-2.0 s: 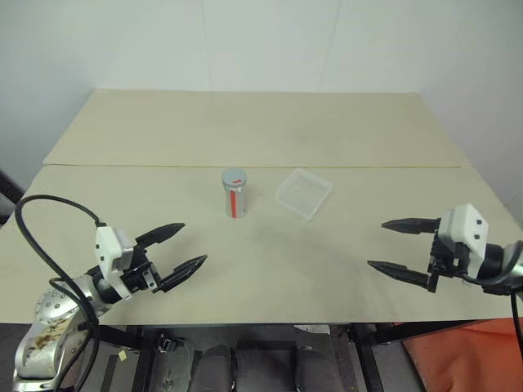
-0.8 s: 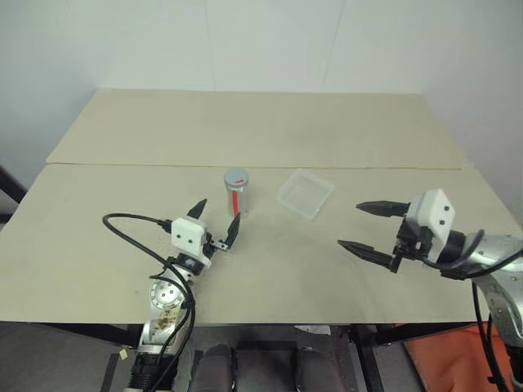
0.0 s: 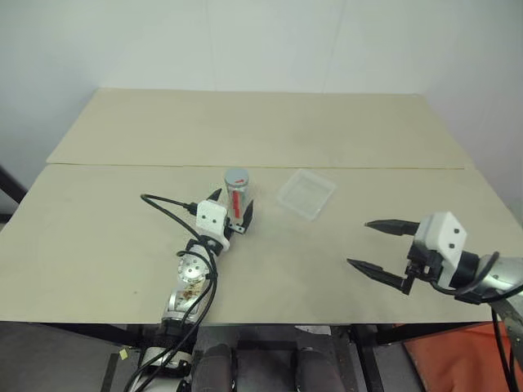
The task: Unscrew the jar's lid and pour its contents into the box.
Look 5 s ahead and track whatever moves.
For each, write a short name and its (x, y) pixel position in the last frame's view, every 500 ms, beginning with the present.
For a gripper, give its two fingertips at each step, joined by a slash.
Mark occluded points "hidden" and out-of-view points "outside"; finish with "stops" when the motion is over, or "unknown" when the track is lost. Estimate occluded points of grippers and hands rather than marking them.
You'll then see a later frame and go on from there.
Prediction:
silver jar with red stripe: (236, 196) (236, 196) (235, 195) (235, 194) (235, 192) (239, 193) (251, 198) (260, 201) (261, 202) (261, 203) (265, 212)
gray lid with red mark: (236, 177) (236, 177) (235, 176) (234, 176) (236, 173) (239, 173) (253, 178) (262, 181) (263, 181) (263, 183) (267, 191)
left gripper: (221, 188)/(253, 199) (221, 181)/(253, 190) (221, 182)/(250, 188) (223, 183)/(245, 185) (226, 181)/(246, 185) (230, 183)/(253, 188) (242, 187)/(265, 195) (250, 190)/(273, 201) (251, 191)/(273, 202) (252, 193)/(274, 204) (256, 200)/(277, 213)
right gripper: (364, 224)/(346, 260) (373, 224)/(352, 258) (376, 224)/(355, 258) (379, 224)/(358, 259) (379, 218)/(357, 253) (300, 174)/(271, 202) (284, 167)/(252, 189) (273, 162)/(240, 181) (272, 168)/(241, 185) (268, 170)/(244, 187) (267, 176)/(248, 199)

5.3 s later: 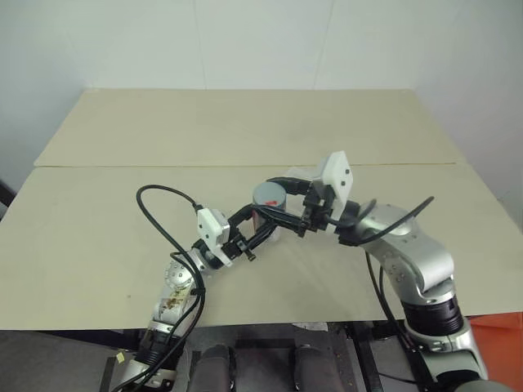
silver jar with red stripe: (267, 216) (273, 223) (278, 226) (276, 218) (272, 207) (268, 202) (267, 202) (267, 201) (268, 202) (270, 209) (271, 212)
gray lid with red mark: (269, 195) (275, 203) (281, 206) (279, 199) (276, 189) (271, 184) (271, 183) (271, 182) (270, 183) (273, 191) (273, 194)
left gripper: (259, 204)/(279, 219) (264, 209)/(286, 226) (268, 212)/(291, 230) (266, 205)/(289, 222) (263, 195)/(285, 208) (258, 190)/(280, 203) (257, 189)/(279, 203) (257, 189)/(279, 202) (258, 190)/(279, 204) (261, 197)/(282, 213) (262, 200)/(283, 216)
right gripper: (266, 180)/(251, 206) (265, 189)/(262, 219) (267, 192)/(272, 225) (283, 177)/(280, 218) (292, 155)/(272, 195) (286, 156)/(255, 184) (282, 160)/(250, 184) (278, 164)/(249, 185) (272, 169)/(251, 188) (266, 176)/(257, 203) (260, 181)/(264, 211)

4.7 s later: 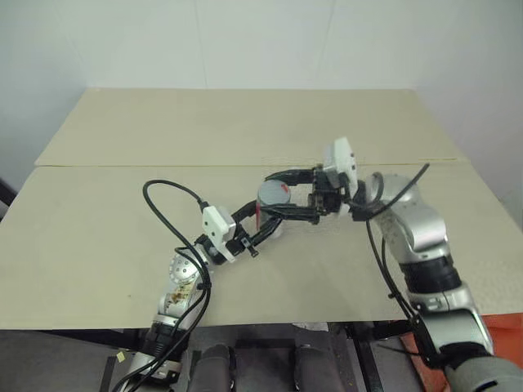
right gripper: (264, 179)/(260, 208) (259, 181)/(266, 214) (269, 178)/(274, 217) (292, 168)/(283, 209) (283, 160)/(266, 199) (273, 153)/(249, 189) (278, 156)/(253, 191) (290, 160)/(265, 196) (298, 163)/(273, 200) (272, 159)/(245, 192) (277, 165)/(250, 196)

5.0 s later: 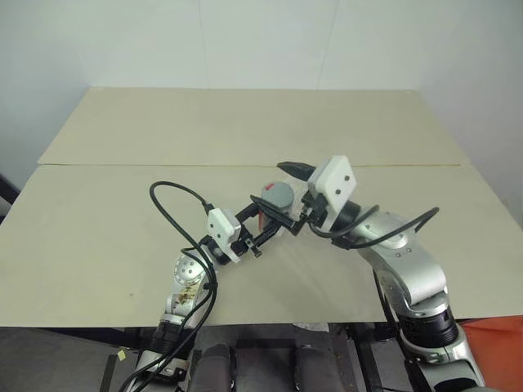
silver jar with red stripe: (275, 212) (272, 211) (270, 211) (273, 210) (274, 209) (274, 210) (273, 210) (273, 211) (273, 213) (278, 224) (270, 219)
gray lid with red mark: (277, 195) (274, 195) (273, 195) (276, 194) (277, 193) (276, 192) (275, 192) (276, 193) (276, 194) (276, 186) (327, 203)
left gripper: (264, 201)/(286, 217) (262, 200)/(283, 217) (261, 200)/(281, 216) (263, 200)/(284, 218) (265, 198)/(285, 216) (264, 198)/(284, 216) (263, 198)/(283, 216) (263, 199)/(283, 217) (263, 200)/(284, 218) (270, 213)/(293, 229) (260, 209)/(282, 222)
right gripper: (277, 165)/(250, 196) (289, 173)/(264, 206) (293, 178)/(269, 215) (278, 174)/(256, 209) (278, 176)/(257, 208) (277, 176)/(257, 206) (275, 177)/(257, 203) (277, 178)/(258, 203) (277, 180)/(259, 204) (277, 171)/(258, 198) (329, 192)/(309, 210)

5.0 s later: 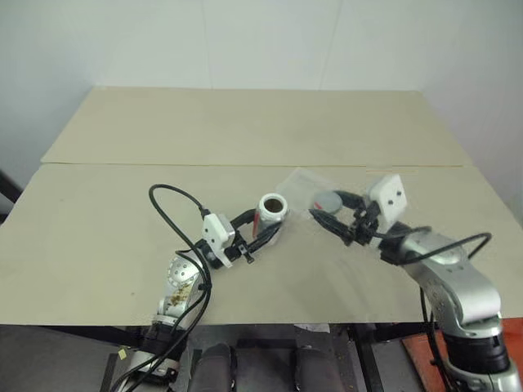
silver jar with red stripe: (270, 219) (261, 198) (262, 187) (270, 175) (284, 165) (289, 160) (282, 151) (241, 169) (225, 179) (222, 189) (217, 195)
gray lid with red mark: (327, 203) (351, 250) (353, 252) (355, 255) (355, 255) (355, 255) (355, 255) (354, 253) stops
left gripper: (260, 209)/(282, 222) (251, 189)/(274, 198) (254, 176)/(275, 187) (267, 166)/(284, 177) (288, 158)/(298, 165) (297, 155)/(303, 158) (284, 150)/(289, 141) (235, 162)/(251, 163) (215, 172)/(238, 177) (211, 183)/(238, 191) (203, 197)/(234, 210)
right gripper: (329, 192)/(309, 210) (356, 241)/(335, 252) (370, 228)/(343, 243) (382, 217)/(350, 233) (386, 216)/(351, 230) (389, 214)/(353, 228) (390, 213)/(353, 226) (379, 211)/(345, 226) (368, 211)/(335, 227) stops

